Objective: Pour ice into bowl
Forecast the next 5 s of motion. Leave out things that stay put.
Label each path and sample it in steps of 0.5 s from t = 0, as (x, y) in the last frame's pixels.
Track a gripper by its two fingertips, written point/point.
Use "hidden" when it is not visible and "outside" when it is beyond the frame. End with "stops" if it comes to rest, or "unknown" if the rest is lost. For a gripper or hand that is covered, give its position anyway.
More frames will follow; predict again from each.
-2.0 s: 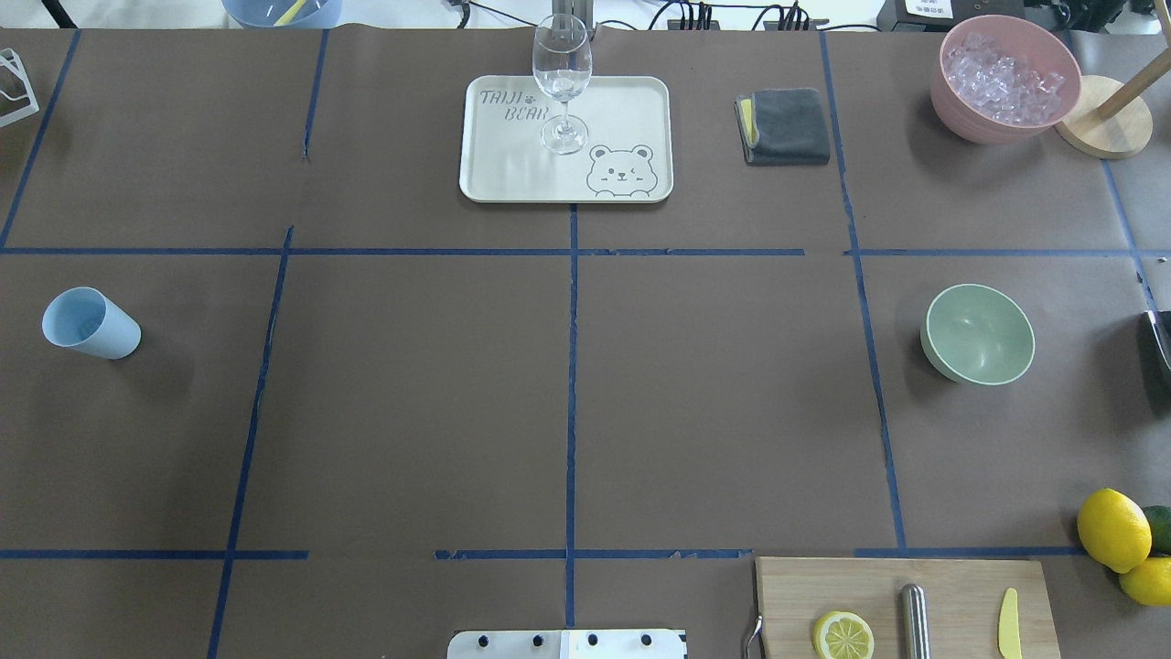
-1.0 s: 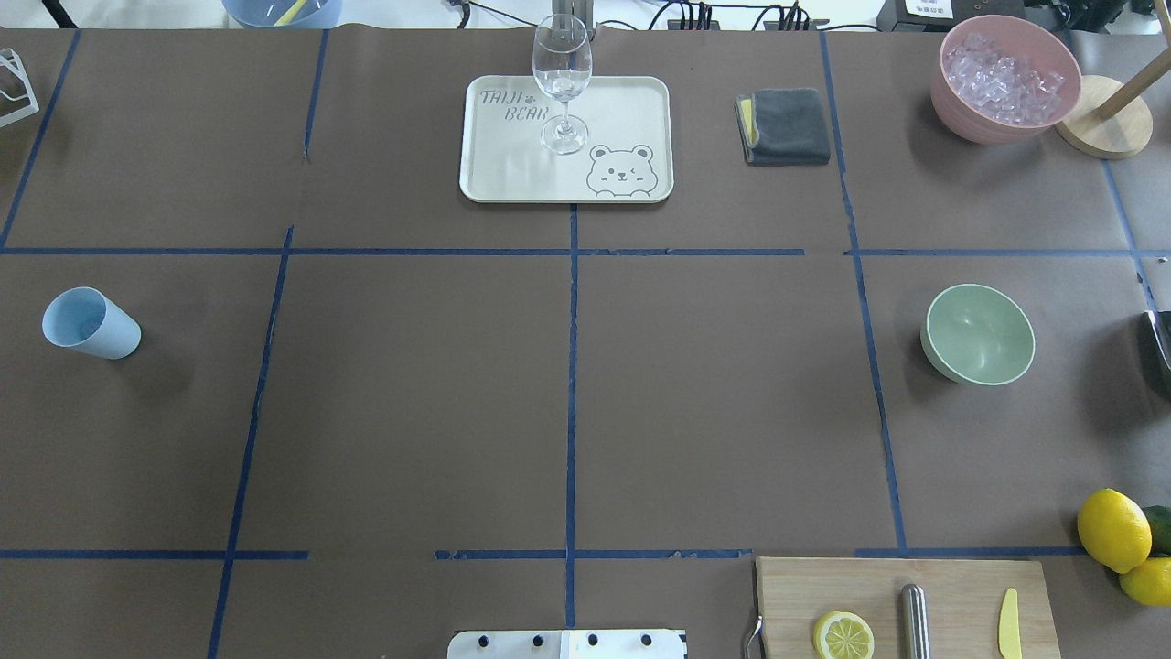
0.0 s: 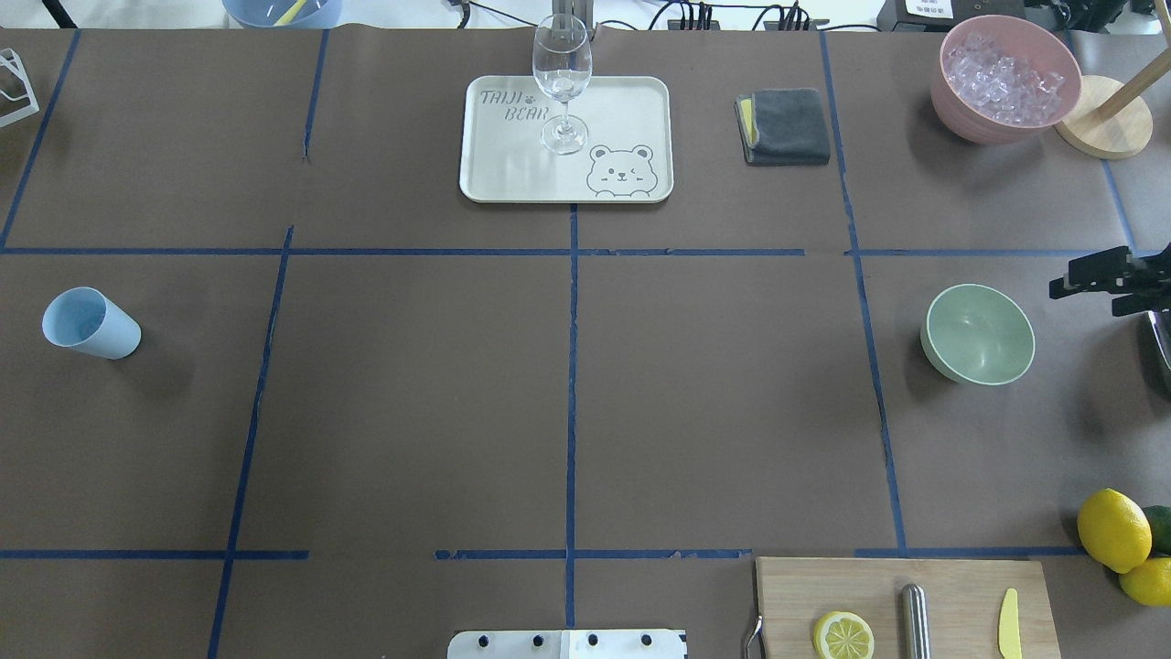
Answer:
green bowl: (977, 335) (977, 335) (977, 335) (979, 342) (949, 335) (863, 306) (777, 277) (607, 291) (517, 302) (455, 314) (422, 327)
robot's left gripper: outside outside outside outside outside/(54, 323) (18, 340)/(95, 346) (14, 354)/(90, 359) outside/(76, 358) (47, 342)/(119, 345) (70, 333)/(141, 335) (67, 334)/(138, 336)
robot's right gripper: (1055, 290)/(1113, 306) (1003, 335)/(1064, 349) (998, 359)/(1050, 369) (998, 363)/(1038, 371) (1013, 368)/(1017, 369) (981, 337)/(985, 338) (831, 298)/(834, 299) (652, 321)/(656, 323) (563, 338)/(567, 339) (511, 347)/(515, 348) (473, 356)/(477, 357)

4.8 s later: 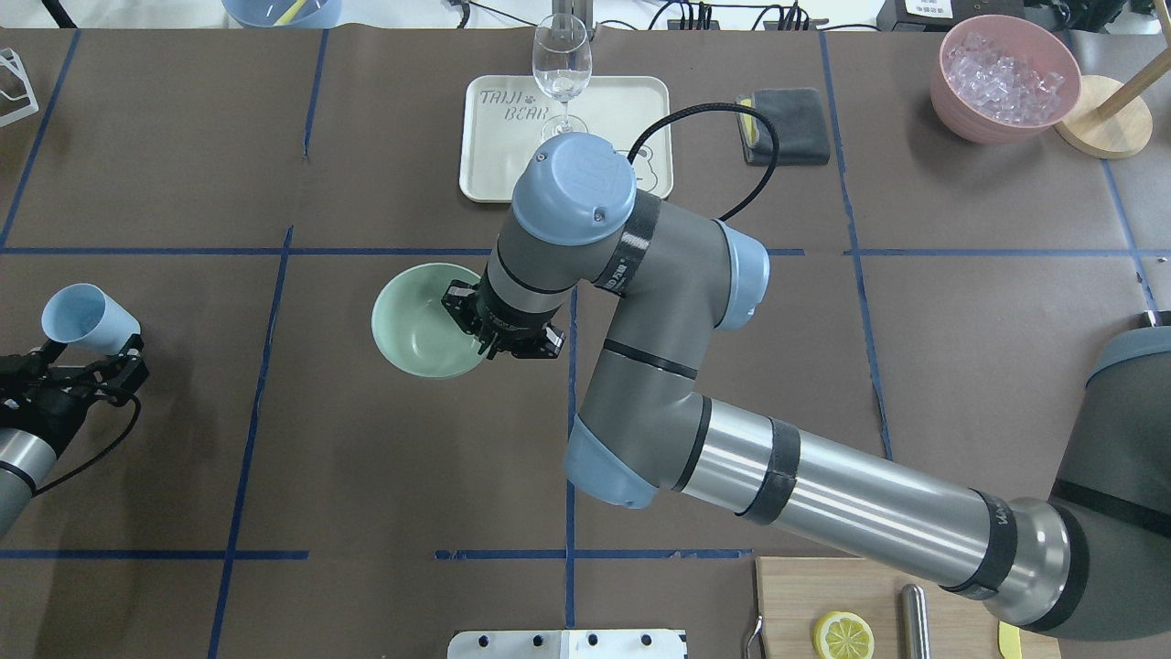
green bowl: (432, 320) (411, 333) (401, 352) (404, 362) (415, 373) stops
light blue cup: (91, 320) (91, 319) (90, 316) (92, 311) (92, 305) (110, 278) (129, 247) (131, 244) (158, 270) (205, 278) (256, 275)
robot's left gripper: (65, 334)/(137, 336) (63, 331)/(134, 332) (51, 317)/(124, 317) (76, 310)/(146, 309) (73, 302)/(140, 300) (100, 276)/(152, 278) (120, 241)/(172, 248) (122, 237)/(174, 240) (151, 263)/(204, 264) (195, 268)/(250, 271) (248, 267)/(302, 270)
robot's right gripper: (487, 350)/(491, 352) (466, 362)/(470, 363) (453, 377)/(456, 378) (458, 388)/(461, 389) (451, 387)/(467, 394) (421, 366)/(488, 394) (430, 315)/(501, 348) (522, 306)/(591, 340) (548, 303)/(616, 336) (557, 305)/(624, 338) (563, 306)/(630, 337)

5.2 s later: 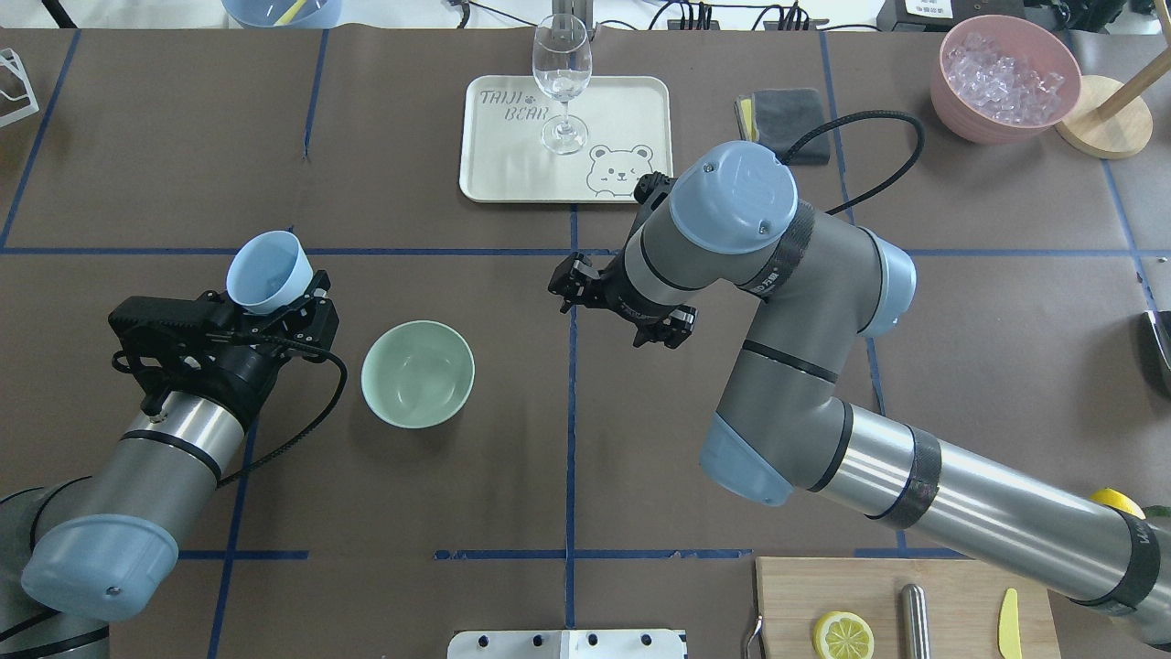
light blue cup: (273, 275) (278, 288) (311, 294) (331, 297) (333, 297) (330, 302) (331, 308) (327, 316) (320, 322) (307, 323) (299, 322)
robot's left gripper: (260, 270)/(316, 274) (261, 285)/(320, 291) (304, 295)/(358, 294) (315, 294)/(369, 290) (316, 292)/(372, 293) (302, 285)/(360, 292) (295, 286)/(352, 301) (290, 284)/(337, 305) (295, 287)/(329, 311) (290, 285)/(310, 309) (291, 283)/(299, 306)
robot's right gripper: (566, 307)/(633, 338) (574, 313)/(640, 343) (575, 314)/(641, 344) (576, 314)/(642, 344) (575, 314)/(642, 344) (574, 313)/(640, 343) (573, 313)/(640, 343) (586, 316)/(652, 345) (604, 322)/(671, 351) stops

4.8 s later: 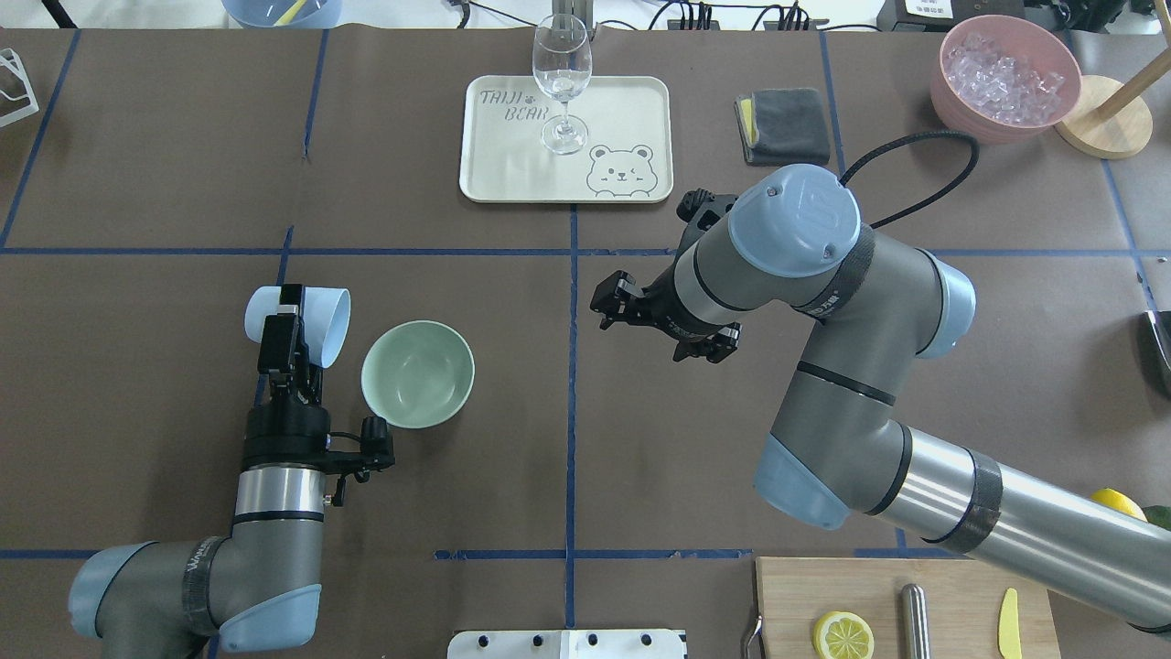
light blue cup: (300, 322) (298, 322) (296, 321) (295, 320) (298, 320) (295, 319) (286, 315) (262, 299) (207, 279) (153, 271) (101, 269)
robot's left gripper: (291, 284)/(304, 307) (292, 283)/(297, 305) (292, 282)/(295, 304) (293, 281)/(294, 303) (291, 278)/(296, 302) (295, 286)/(301, 316) (291, 286)/(304, 324) (241, 253)/(266, 298) (185, 217)/(222, 266) (138, 239)/(189, 279) (96, 258)/(152, 280)
robot's right gripper: (606, 323)/(673, 352) (605, 323)/(672, 352) (605, 323)/(672, 352) (605, 323)/(672, 352) (603, 323)/(670, 352) (602, 324)/(669, 354) (598, 325)/(665, 354) (591, 326)/(659, 355) (584, 327)/(652, 356) (568, 336)/(637, 364) (547, 348)/(616, 375)

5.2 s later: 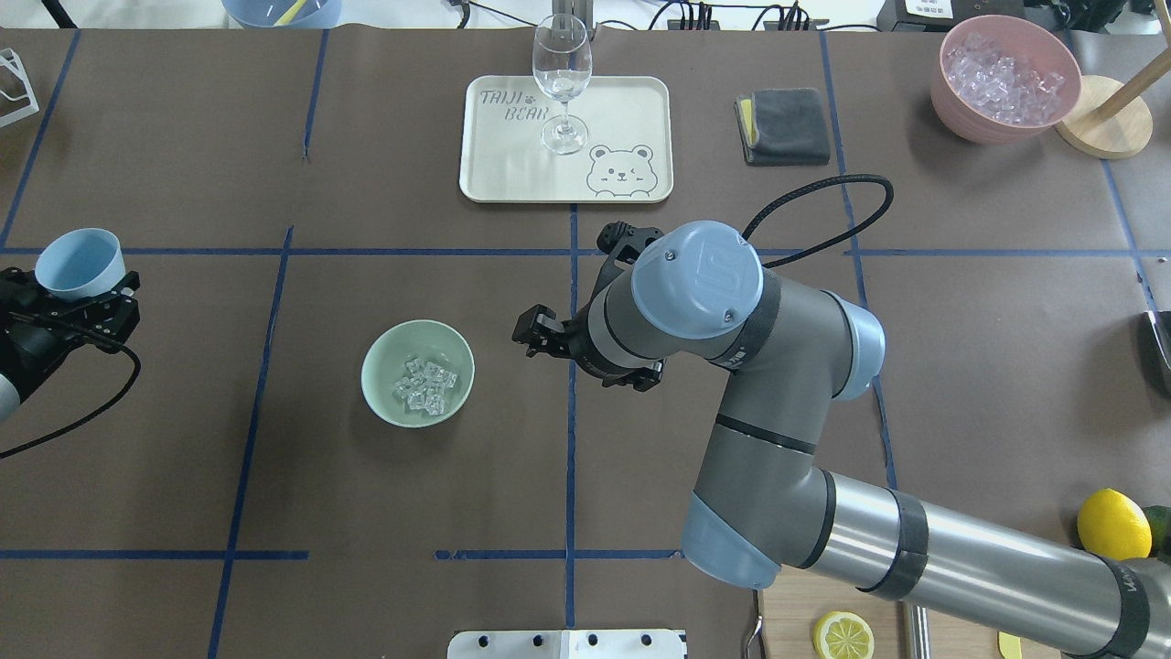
light blue cup: (82, 267) (48, 277) (76, 308) (94, 327) (93, 329) (95, 331) (99, 335) (102, 339) (104, 340) (101, 346) (99, 353)
robot's left gripper: (71, 259)/(128, 274) (29, 268)/(86, 271) (86, 312)/(135, 312) (87, 321)/(137, 321) (86, 323)/(136, 322) (87, 324)/(137, 324) (80, 328)/(146, 327) (79, 329)/(149, 328) (81, 328)/(152, 329) (65, 330)/(137, 331) (54, 336)/(126, 338)
robot's right gripper: (532, 350)/(602, 377) (515, 355)/(585, 382) (514, 355)/(584, 383) (513, 355)/(583, 383) (513, 355)/(583, 383) (514, 356)/(584, 383) (515, 356)/(585, 383) (514, 356)/(584, 383) (514, 356)/(584, 383) (497, 373)/(568, 398) (450, 357)/(518, 382)

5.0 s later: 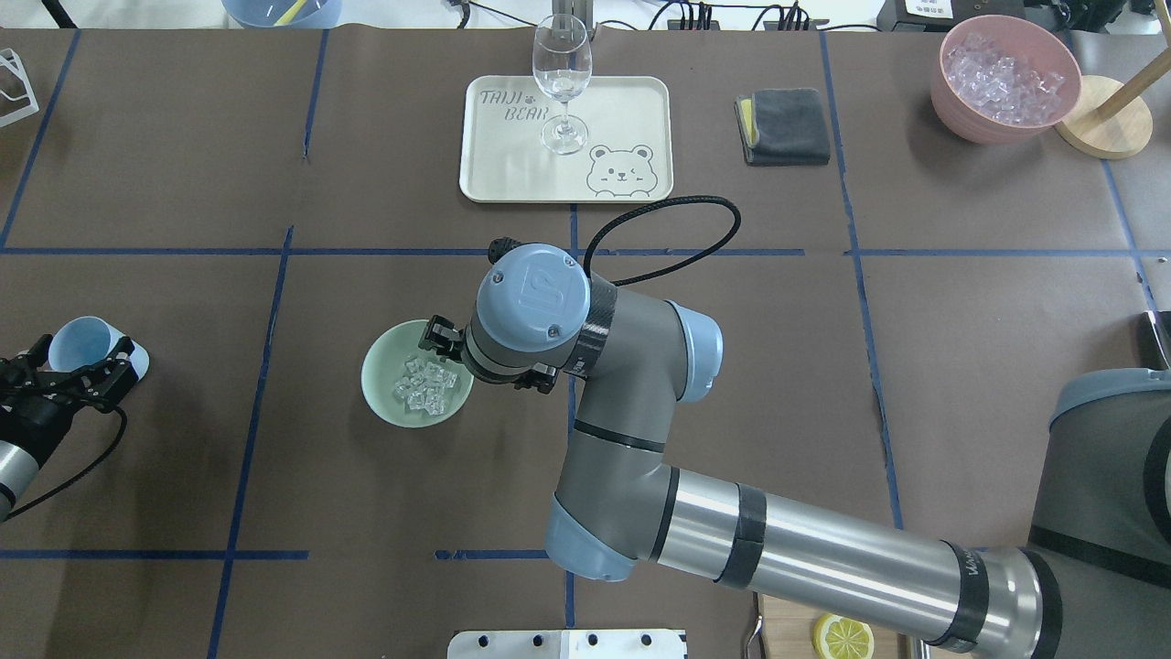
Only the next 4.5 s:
green bowl: (417, 375) (417, 375) (417, 375) (420, 378) (421, 384) (408, 360) (469, 313) (566, 260) (713, 248) (891, 277)
ice cubes: (424, 384) (424, 384) (424, 384) (427, 389) (428, 396) (415, 375) (474, 331) (568, 280) (709, 268) (880, 296)
robot's left gripper: (53, 336)/(126, 339) (41, 343)/(114, 347) (21, 350)/(95, 354) (13, 340)/(90, 350) outside/(72, 328) outside/(46, 305) outside/(23, 253) outside outside outside
robot's right gripper: (448, 357)/(516, 381) (443, 372)/(509, 395) (440, 391)/(506, 412) (452, 396)/(495, 410) (467, 402)/(473, 404) (452, 379)/(456, 381) (498, 335)/(503, 336) (610, 282)/(614, 284) (746, 260)/(750, 261) (927, 283)/(931, 284)

